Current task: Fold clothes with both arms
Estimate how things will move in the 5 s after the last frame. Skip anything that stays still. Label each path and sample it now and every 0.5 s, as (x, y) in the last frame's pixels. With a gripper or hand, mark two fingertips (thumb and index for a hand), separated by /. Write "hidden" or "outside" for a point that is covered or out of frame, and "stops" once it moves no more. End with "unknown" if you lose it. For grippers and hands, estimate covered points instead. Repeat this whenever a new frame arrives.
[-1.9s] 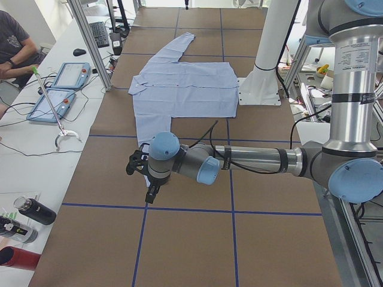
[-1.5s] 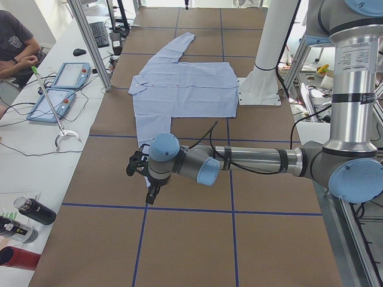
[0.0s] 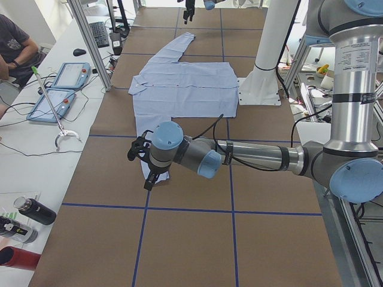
robot's left gripper: (150, 186)/(161, 167) (153, 184)/(162, 165) (153, 183)/(163, 164) (153, 182)/(163, 163) (153, 181)/(162, 162) (152, 181)/(162, 162) (152, 180)/(162, 161) (151, 178)/(160, 159) (142, 168)/(151, 149) (140, 163)/(149, 145) (140, 164)/(150, 145)
robot's right gripper: (186, 25)/(191, 22) (189, 31)/(194, 28) (191, 34)/(196, 31) (192, 36)/(196, 33) (192, 38)/(196, 34) (193, 38)/(196, 35) (194, 37)/(194, 37) (192, 37)/(192, 36) (180, 37)/(181, 37) (167, 47)/(167, 47) (159, 63)/(160, 63)

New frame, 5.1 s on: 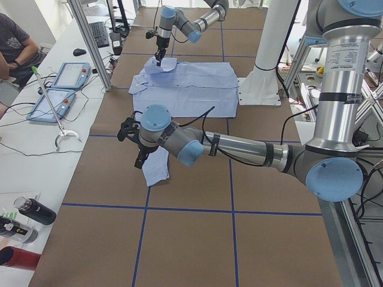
human hand on the left: (7, 67)/(4, 71) (5, 69)/(3, 74) (2, 70)/(2, 77) stops
robot's left gripper: (140, 164)/(150, 146) (140, 165)/(149, 146) (140, 165)/(149, 147) (141, 170)/(150, 152) (140, 182)/(146, 165) (157, 183)/(159, 167) (165, 184)/(165, 170) (166, 181)/(166, 172) (165, 174)/(165, 173) (157, 145)/(157, 145) (148, 98)/(148, 98)
robot's right gripper: (159, 66)/(159, 66) (162, 77)/(162, 77) (162, 83)/(162, 83) (160, 87)/(164, 82) (155, 79)/(161, 74) (154, 62)/(160, 59) (154, 59)/(160, 56) (154, 59)/(160, 55) (155, 56)/(161, 53) (157, 51)/(163, 48) (161, 46)/(166, 42)

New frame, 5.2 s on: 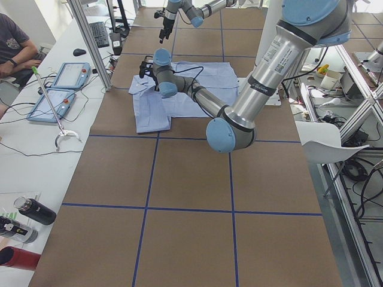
robot's left gripper: (157, 88)/(157, 87) (170, 71)/(170, 71) (173, 61)/(173, 61) (175, 58)/(175, 58) (179, 56)/(179, 56) (180, 58)/(180, 53) (181, 56)/(183, 46) (183, 67)/(187, 57) (185, 69)/(189, 59) (183, 72)/(187, 61) (182, 75)/(185, 65)
robot's right gripper: (162, 44)/(167, 40) (162, 42)/(168, 38) (162, 41)/(167, 37) (163, 41)/(168, 37) (163, 41)/(168, 37) (164, 41)/(169, 37) (170, 39)/(175, 35) (192, 46)/(198, 43) (210, 56)/(216, 53) (219, 61)/(225, 58) (224, 63)/(229, 60)

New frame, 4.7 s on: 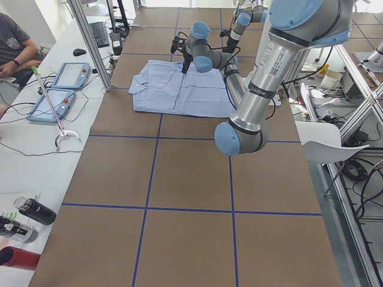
robot's left gripper: (183, 73)/(186, 62) (182, 76)/(185, 66) (181, 76)/(184, 66) (180, 76)/(183, 66) (186, 87)/(189, 76) (216, 101)/(215, 88) (231, 113)/(228, 102) (234, 118)/(231, 109) (234, 119)/(231, 111) stops
robot's right gripper: (221, 62)/(227, 59) (224, 64)/(230, 61) (226, 65)/(230, 62) (228, 65)/(229, 64) (229, 64)/(229, 63) stops

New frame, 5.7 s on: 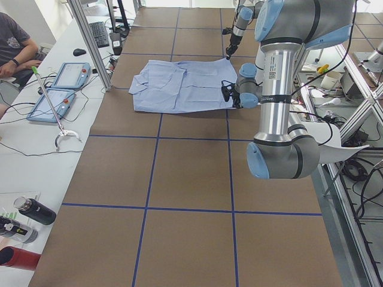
light blue shirt: (184, 86) (181, 84) (177, 86) (174, 86) (170, 85) (167, 84) (164, 84) (162, 85) stops
robot's left gripper: (234, 107)/(234, 107) (237, 93)/(237, 93) (225, 88)/(225, 88) (197, 89)/(197, 89) (184, 91)/(184, 91) (165, 94)/(165, 94) (151, 99)/(151, 99) (142, 104)/(142, 104) (138, 109)/(138, 109) (136, 113)/(136, 112) (135, 113)/(134, 109)
robot's right gripper: (228, 60)/(228, 60) (227, 57)/(227, 57) (218, 52)/(218, 52) (199, 48)/(200, 48) (186, 39)/(186, 39) (170, 41)/(170, 41) (155, 47)/(155, 47) (148, 55)/(148, 55) (148, 59)/(148, 59) (144, 58)/(145, 58) (142, 57)/(146, 58)

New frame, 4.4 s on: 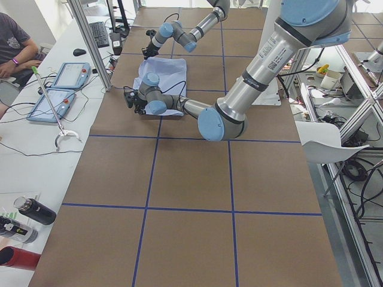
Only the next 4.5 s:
light blue shirt: (161, 87) (161, 87) (160, 88) (160, 88) (160, 88) (163, 86) (168, 84) (173, 82) (182, 81) (191, 79)
robot's left gripper: (136, 112)/(136, 112) (136, 114)/(135, 111) (134, 103)/(133, 98) (138, 98)/(137, 93) (138, 98)/(137, 93) (138, 100)/(137, 95) (139, 102)/(138, 97) (142, 99)/(141, 94) (155, 88)/(154, 82) (175, 95)/(173, 88)
robot's right gripper: (146, 59)/(146, 59) (142, 57)/(146, 58) (148, 56)/(152, 57) (170, 59)/(176, 60) (179, 61)/(186, 61) (181, 63)/(185, 63) (184, 60)/(184, 60) (208, 54)/(208, 54) (240, 57)/(241, 56) (231, 55)/(238, 51)

